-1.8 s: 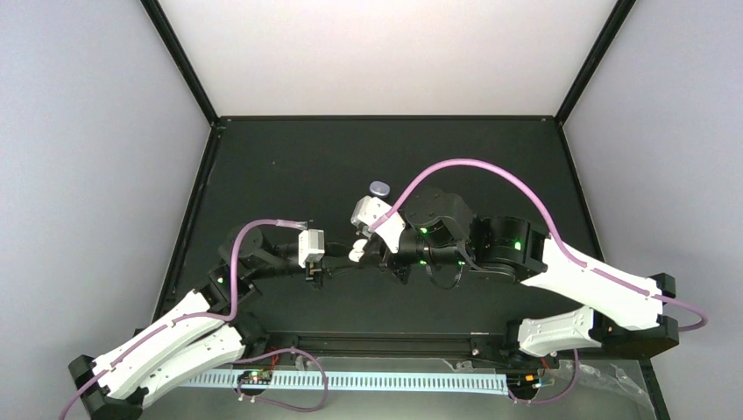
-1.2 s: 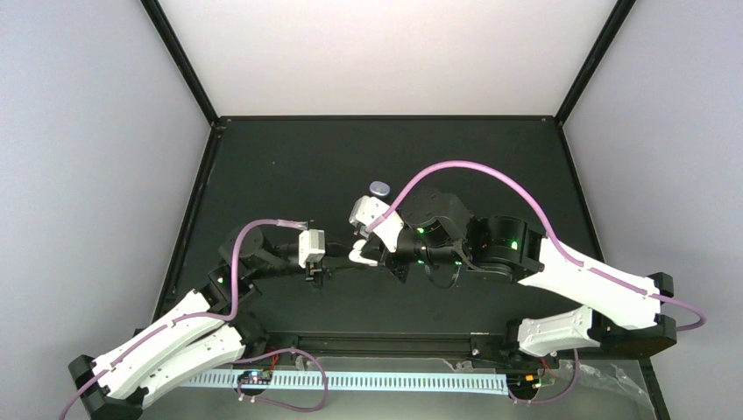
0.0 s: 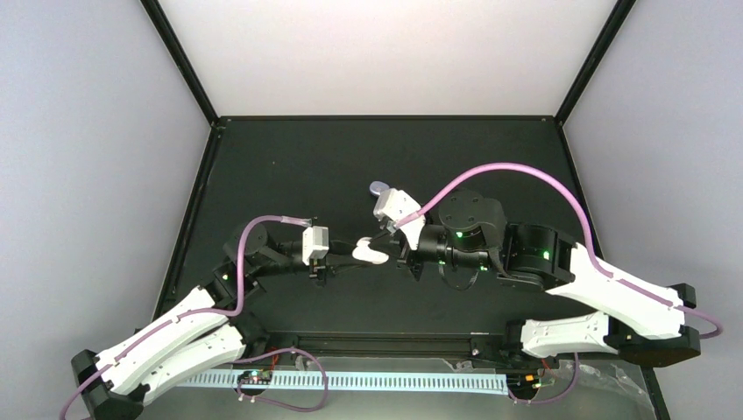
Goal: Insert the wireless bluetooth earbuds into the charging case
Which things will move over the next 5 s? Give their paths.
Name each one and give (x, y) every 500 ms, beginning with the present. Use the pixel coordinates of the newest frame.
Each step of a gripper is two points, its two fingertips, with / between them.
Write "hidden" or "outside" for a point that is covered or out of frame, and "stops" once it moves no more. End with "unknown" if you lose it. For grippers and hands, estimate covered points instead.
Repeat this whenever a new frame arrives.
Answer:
right gripper: (369, 244)/(370, 247) (367, 245)/(368, 249) (365, 247)/(366, 250) (366, 247)/(367, 251) (367, 248)/(369, 252) (366, 249)/(367, 253) (366, 253)/(367, 256) (364, 255)/(365, 258) (362, 255)/(363, 259) stops

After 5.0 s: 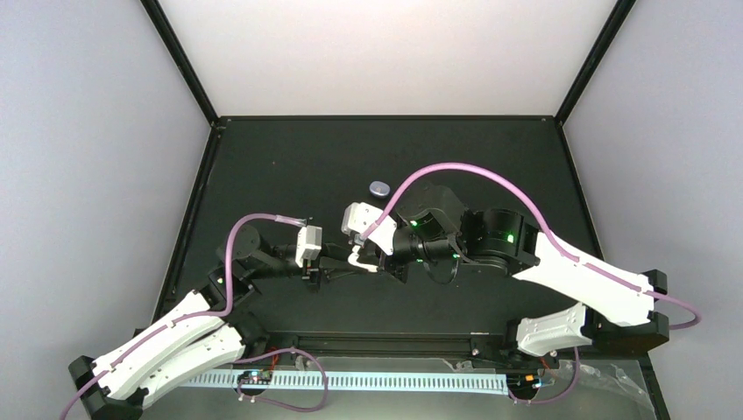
right gripper: (358, 256)/(359, 261) (363, 258)/(366, 262) (381, 236)/(382, 239) (373, 243)/(374, 247) (379, 250)/(381, 254) (377, 262)/(379, 265) (373, 260)/(374, 263) (373, 254)/(374, 257) (374, 253)/(375, 259) (382, 258)/(387, 274) (379, 261)/(382, 276)

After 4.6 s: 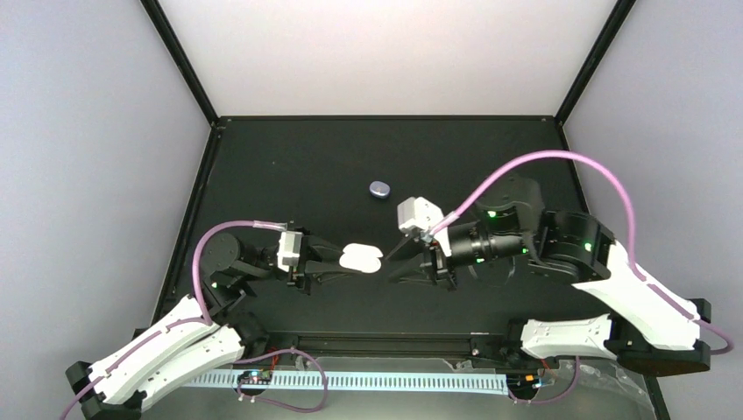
white charging case: (361, 258) (363, 258) (364, 253) (365, 251) (366, 251) (366, 251) (366, 251) (367, 250) (368, 246) stops
left gripper: (361, 256)/(359, 273) (363, 255)/(361, 271) (364, 252)/(361, 268) (365, 249)/(364, 266) (366, 249)/(365, 266) (366, 250)/(365, 266) (366, 250)/(365, 266) (367, 247)/(366, 264) (368, 244)/(367, 260) stops
right gripper: (384, 259)/(390, 278) (377, 262)/(379, 275) (376, 253)/(378, 267) (377, 243)/(375, 262) (376, 246)/(374, 260) (374, 250)/(374, 259) (377, 249)/(377, 254) (380, 245)/(380, 250) stops

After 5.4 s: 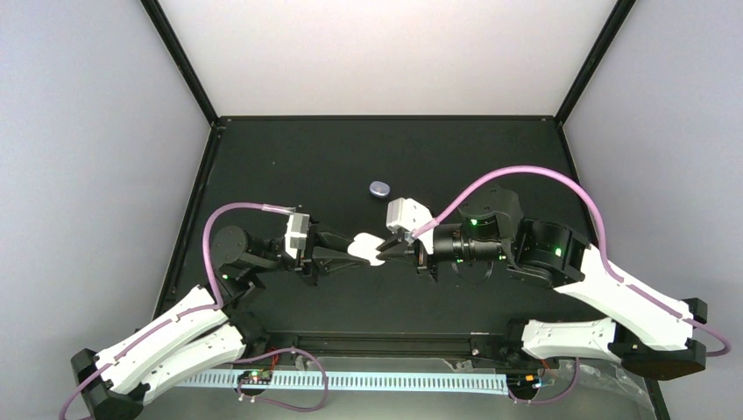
right gripper: (377, 248)/(377, 258) (385, 239)/(388, 259) (371, 239)/(369, 253) (364, 241)/(363, 251) (362, 242)/(362, 251) (362, 242)/(362, 250) (365, 241)/(365, 248) stops

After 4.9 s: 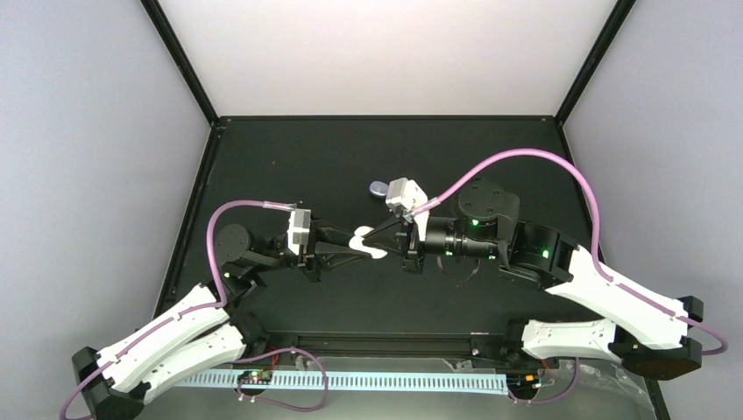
right gripper: (363, 238)/(363, 244) (361, 239)/(361, 245) (359, 240)/(358, 252) (374, 222)/(372, 246) (382, 215)/(385, 220) (398, 200)/(379, 239) (392, 202)/(373, 252) (381, 204)/(362, 253) (387, 200)/(363, 243) stops

